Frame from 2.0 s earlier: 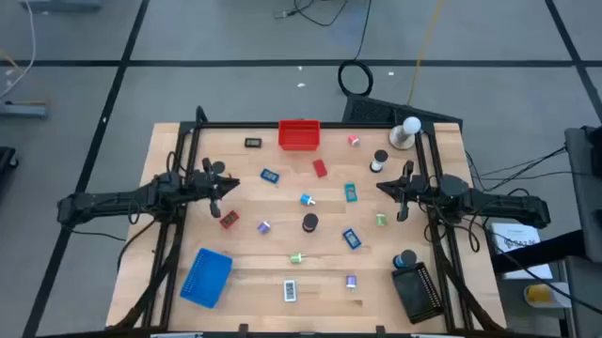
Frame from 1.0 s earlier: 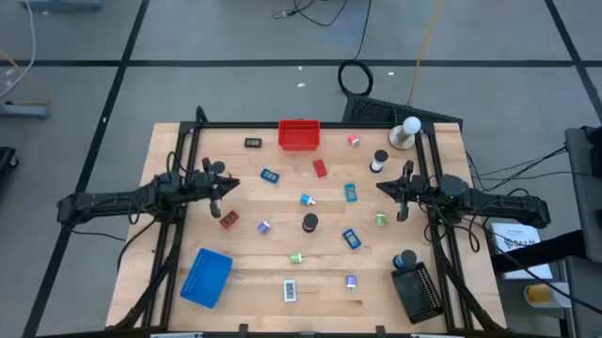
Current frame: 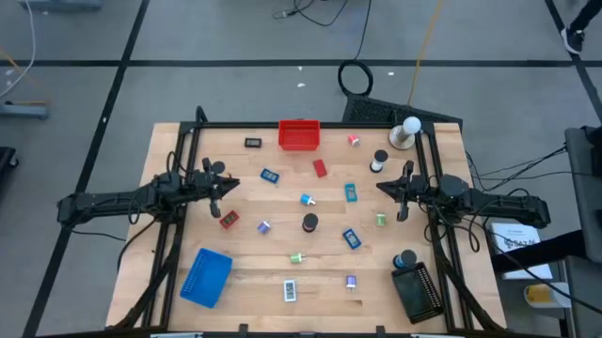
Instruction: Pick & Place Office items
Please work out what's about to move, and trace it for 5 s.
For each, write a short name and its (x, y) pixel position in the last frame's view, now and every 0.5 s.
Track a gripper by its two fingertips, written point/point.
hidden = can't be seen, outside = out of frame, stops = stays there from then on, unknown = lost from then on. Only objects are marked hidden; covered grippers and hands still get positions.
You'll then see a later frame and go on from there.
robot's right gripper: (374, 190)/(374, 190) (374, 190)/(374, 190) (377, 183)/(377, 183) (387, 175)/(387, 175) (367, 176)/(367, 176) (356, 178)/(356, 178) (361, 181)/(361, 181) (375, 206)/(376, 205) (379, 215)/(388, 214) (376, 218)/(387, 216) (373, 217)/(380, 215)

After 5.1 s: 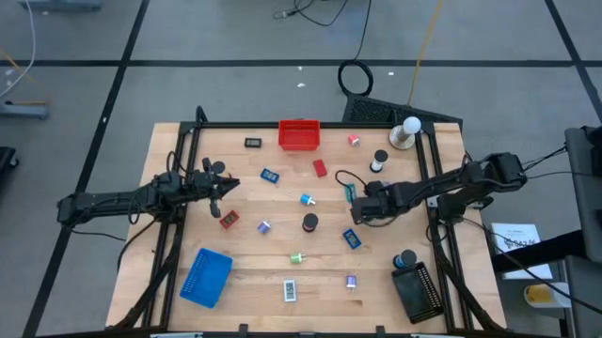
robot's right gripper: (366, 211)/(373, 209) (340, 200)/(345, 195) (339, 203)/(344, 198) (331, 207)/(334, 200) (330, 209)/(335, 200) (332, 207)/(337, 197) (340, 196)/(344, 191) (346, 199)/(348, 198) (338, 208)/(347, 205) stops

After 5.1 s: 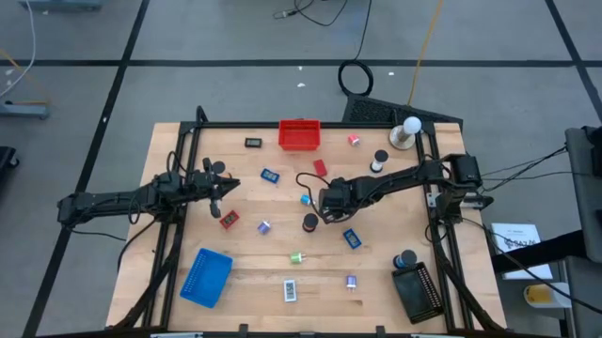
robot's right gripper: (337, 209)/(344, 206) (353, 226)/(360, 223) (386, 276)/(393, 273) (413, 298)/(421, 294) (412, 305)/(420, 301) (413, 310)/(420, 305) (414, 312)/(425, 306) (413, 314)/(423, 308) (374, 273)/(374, 271) (333, 229)/(332, 229) (327, 181)/(327, 180)

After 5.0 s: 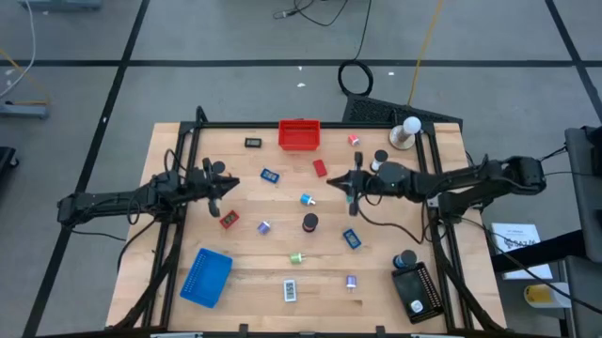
robot's left gripper: (240, 179)/(240, 182) (240, 176)/(241, 178) (261, 187)/(262, 188) (244, 212)/(246, 215) (227, 209)/(238, 221) (224, 215)/(233, 225) (226, 219)/(236, 229) (228, 227)/(235, 234) stops
robot's right gripper: (327, 181)/(327, 180) (331, 159)/(331, 159) (334, 151)/(334, 151) (333, 154)/(333, 154) (328, 170)/(328, 170) stops

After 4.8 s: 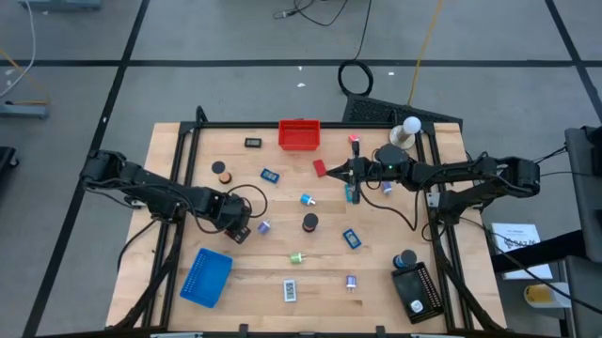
robot's left gripper: (229, 224)/(238, 231) (230, 226)/(238, 232) (230, 228)/(236, 233) (230, 235)/(236, 239) (202, 273)/(209, 277) (204, 279)/(211, 283) (198, 286)/(205, 289) (195, 284)/(204, 289) (192, 284)/(202, 289) (190, 283)/(203, 290) (203, 286)/(207, 289)

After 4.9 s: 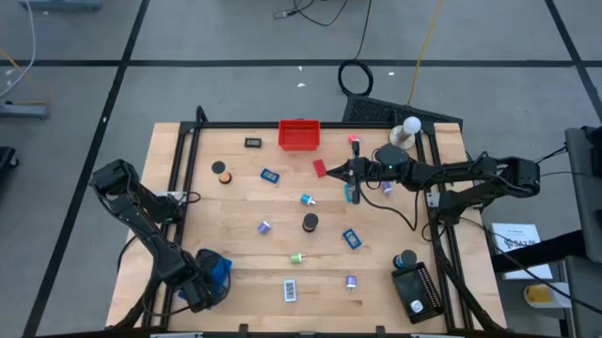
robot's left gripper: (201, 284)/(206, 288) (213, 287)/(213, 288) (211, 288)/(211, 288) (211, 288)/(211, 288) (207, 293)/(207, 293) (204, 290)/(205, 290) (242, 237)/(242, 237) (282, 198)/(282, 199) (283, 181)/(283, 181) (285, 178)/(285, 178) (285, 176)/(285, 176)
robot's right gripper: (326, 172)/(326, 172) (326, 172)/(326, 172) (326, 172)/(326, 172) (326, 172)/(326, 172) (326, 172)/(326, 172) (326, 172)/(326, 172) (326, 172)/(326, 172) (326, 172)/(326, 172) (366, 155)/(366, 154) (375, 159)/(387, 156) (367, 161)/(382, 154)

